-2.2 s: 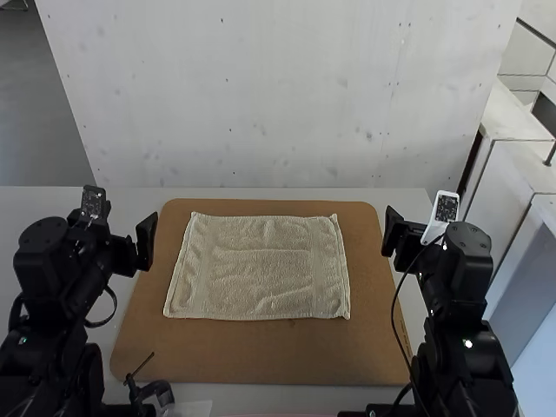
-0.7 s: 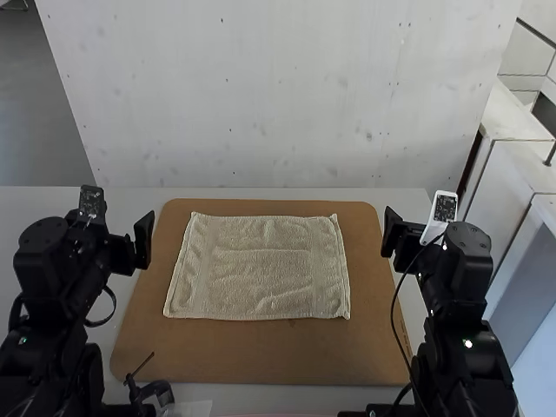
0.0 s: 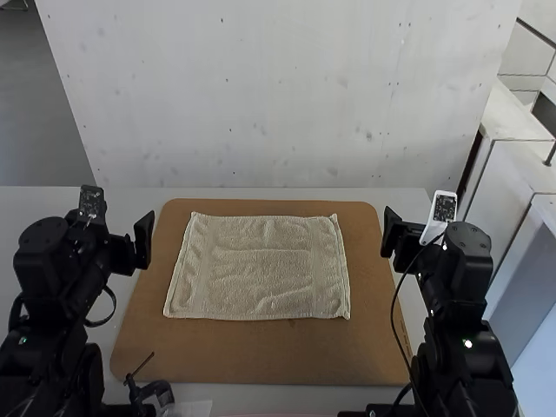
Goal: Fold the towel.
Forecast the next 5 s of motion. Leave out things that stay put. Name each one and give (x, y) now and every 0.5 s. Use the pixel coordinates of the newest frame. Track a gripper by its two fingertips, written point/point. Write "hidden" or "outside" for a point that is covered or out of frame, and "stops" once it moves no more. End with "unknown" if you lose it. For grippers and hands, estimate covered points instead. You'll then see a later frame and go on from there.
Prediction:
left gripper: (154, 211)/(106, 202) (146, 182)/(95, 176) (157, 169)/(112, 166) (182, 190)/(146, 182) (190, 208)/(158, 197) (191, 210)/(159, 199) (192, 211)/(160, 200) (193, 215)/(162, 203) stops
right gripper: (387, 207)/(434, 214) (392, 172)/(445, 178) (381, 163)/(424, 167) (361, 186)/(395, 188) (349, 207)/(382, 209) (341, 216)/(373, 219) (329, 221)/(359, 222) (314, 222)/(342, 219) (320, 223)/(341, 220) (326, 223)/(340, 222) (328, 223)/(338, 222)

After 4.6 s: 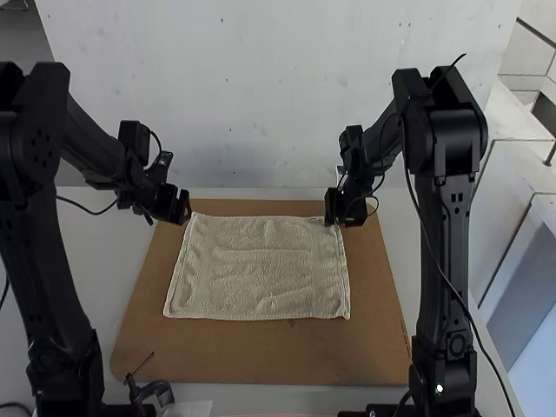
left gripper: (189, 214)/(158, 202) (190, 216)/(159, 205) (191, 219)/(161, 208) (203, 221)/(174, 210) (203, 220)/(182, 212) (207, 221)/(189, 213) (207, 221)/(194, 216) (203, 219)/(198, 218) (200, 217)/(196, 215) (198, 211)/(194, 210) (194, 203)/(191, 201)

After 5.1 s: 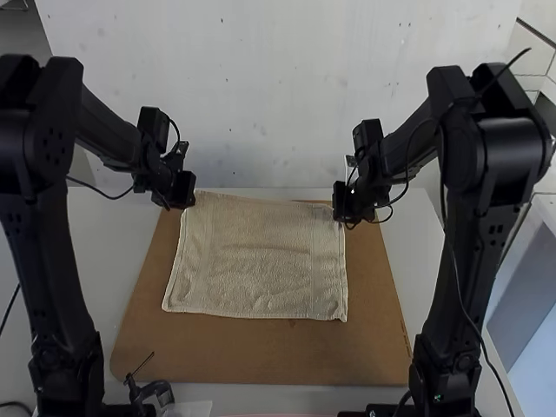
beige towel: (260, 258) (260, 261) (260, 264) (261, 268) (260, 275) (259, 280) (259, 285) (258, 283) (256, 279) (255, 275) (255, 274)
left gripper: (194, 201)/(190, 199) (190, 208)/(187, 207) (184, 214)/(181, 213) (180, 222)/(177, 220) (180, 232)/(177, 230) (180, 244)/(177, 242) (180, 259)/(177, 257) (177, 253)/(173, 251) (171, 242)/(167, 241) (167, 234)/(164, 232) (168, 235)/(165, 233)
right gripper: (336, 217)/(341, 217) (341, 220)/(345, 220) (346, 226)/(350, 227) (350, 236)/(355, 237) (350, 252)/(355, 253) (346, 259)/(350, 260) (344, 265)/(348, 266) (343, 259)/(347, 260) (345, 253)/(349, 254) (346, 244)/(350, 245) (345, 243)/(349, 244)

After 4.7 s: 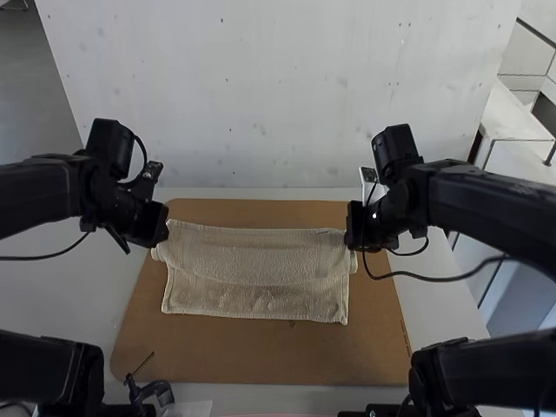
beige towel: (255, 273) (255, 276) (255, 278) (256, 283) (257, 291) stops
left gripper: (167, 232)/(163, 230) (170, 237)/(166, 235) (172, 241)/(169, 240) (176, 251)/(172, 250) (181, 271)/(177, 269) (184, 272)/(176, 269) (190, 273)/(168, 264) (191, 267)/(162, 256) (188, 253)/(156, 243) (181, 231)/(146, 222) (175, 212)/(139, 205)
right gripper: (346, 240)/(350, 241) (344, 246)/(349, 247) (343, 252)/(347, 252) (341, 263)/(345, 264) (339, 280)/(343, 280) (339, 279)/(346, 280) (339, 278)/(355, 279) (345, 273)/(369, 276) (341, 279)/(364, 284) (339, 280)/(361, 286) (337, 280)/(357, 286)

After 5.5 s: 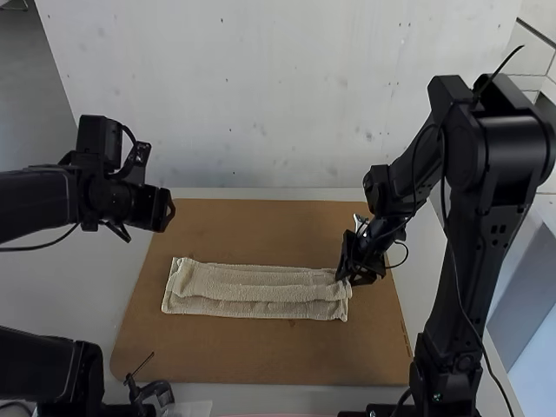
beige towel: (257, 291) (257, 290) (263, 289) (291, 282) (322, 278) (341, 269) (345, 266) (346, 263) (338, 261) (328, 259) (318, 258)
left gripper: (174, 210)/(136, 202) (172, 211)/(135, 203) (172, 212)/(135, 205) (172, 218)/(135, 209) (173, 218)/(136, 209) (175, 218)/(138, 209) (175, 218)/(138, 209) (175, 218)/(138, 209) (176, 220)/(138, 212) (176, 223)/(139, 215) (177, 225)/(139, 218)
right gripper: (336, 280)/(354, 285) (339, 277)/(345, 280) (344, 275)/(349, 278) (373, 273)/(377, 276) (404, 274)/(408, 276) (418, 248)/(422, 250) (418, 244)/(422, 246) (413, 226)/(417, 229) (381, 219)/(386, 221) (343, 216)/(348, 218) (308, 214)/(312, 215)

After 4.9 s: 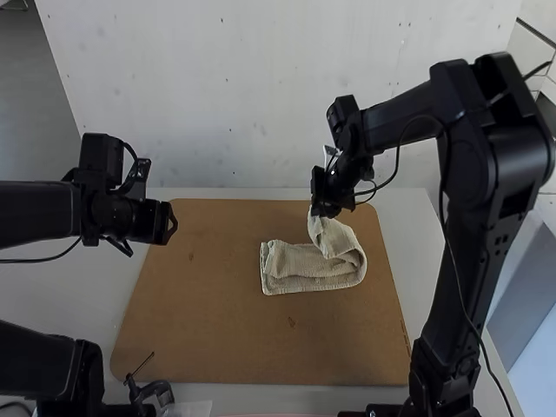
beige towel: (320, 258) (311, 259) (306, 260) stops
left gripper: (176, 225)/(139, 217) (177, 227)/(140, 219) (177, 227)/(140, 219) (177, 227)/(140, 220) (184, 224)/(146, 217) (212, 207)/(174, 200) (213, 206)/(175, 201) (193, 209)/(156, 207) (182, 214)/(144, 213) (182, 217)/(144, 215) (182, 220)/(144, 217)
right gripper: (313, 213)/(317, 215) (288, 217)/(292, 219) (275, 229)/(284, 230) (268, 228)/(285, 231) (276, 225)/(297, 229) (312, 229)/(328, 232) (308, 237)/(316, 238) (289, 260)/(294, 261) (274, 276)/(278, 277) (275, 268)/(279, 269) (296, 249)/(301, 250)

